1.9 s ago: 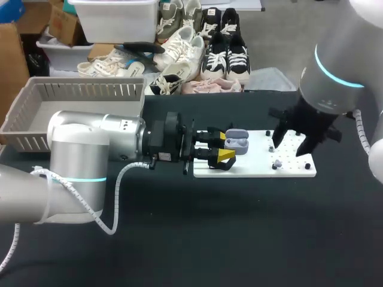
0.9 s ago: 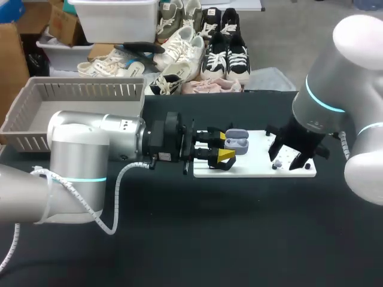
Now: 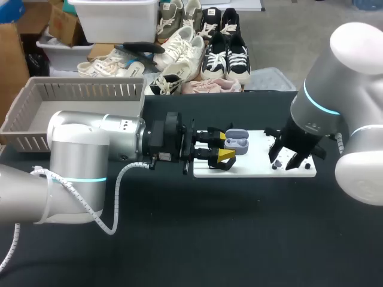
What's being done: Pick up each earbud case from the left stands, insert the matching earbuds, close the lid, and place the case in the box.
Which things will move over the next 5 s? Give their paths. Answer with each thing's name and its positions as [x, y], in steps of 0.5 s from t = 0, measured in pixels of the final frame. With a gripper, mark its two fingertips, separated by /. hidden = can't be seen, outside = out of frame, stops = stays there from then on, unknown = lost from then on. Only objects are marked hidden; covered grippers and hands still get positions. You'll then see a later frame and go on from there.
lavender earbud: [278, 164] [278, 164] [278, 164] [278, 163] [281, 161] [290, 154] [291, 143] [277, 134] [254, 130] [240, 129] [237, 130]
robot's right gripper: [275, 161]/[287, 167] [275, 162]/[286, 167] [277, 164]/[282, 166] [277, 164]/[282, 166] [278, 161]/[284, 164] [289, 154]/[294, 156] [291, 145]/[298, 147] [277, 132]/[284, 132] [251, 131]/[258, 130] [236, 130]/[242, 129] [233, 131]/[240, 130]

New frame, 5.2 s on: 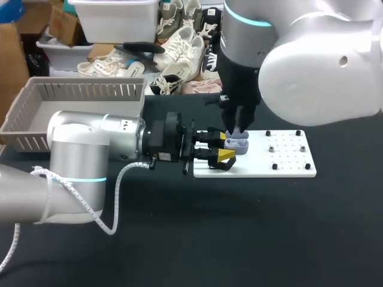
lavender earbud: [236, 130] [232, 130] [230, 135] [231, 136] [232, 136] [232, 137] [232, 138] [232, 140] stops
robot's right gripper: [233, 131]/[240, 130] [229, 131]/[236, 130] [227, 136]/[233, 134] [228, 135]/[234, 133] [229, 136]/[235, 134] [229, 137]/[235, 135] [229, 139]/[235, 137] [222, 140]/[238, 136] [227, 128]/[249, 123] [240, 120]/[280, 116] [240, 128]/[279, 124]

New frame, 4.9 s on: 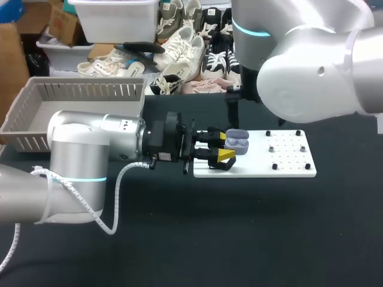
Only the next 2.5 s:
lavender earbud case: [237, 142] [237, 144] [234, 144] [209, 136] [171, 121] [149, 110]
robot's left gripper: [234, 142]/[234, 152] [234, 143]/[234, 152] [234, 142]/[234, 152] [209, 137]/[209, 146] [169, 119]/[170, 128] [132, 104]/[135, 111]
robot's right gripper: [240, 127]/[279, 123] [241, 133]/[281, 128] [246, 123]/[287, 121] [260, 124]/[302, 124] stops

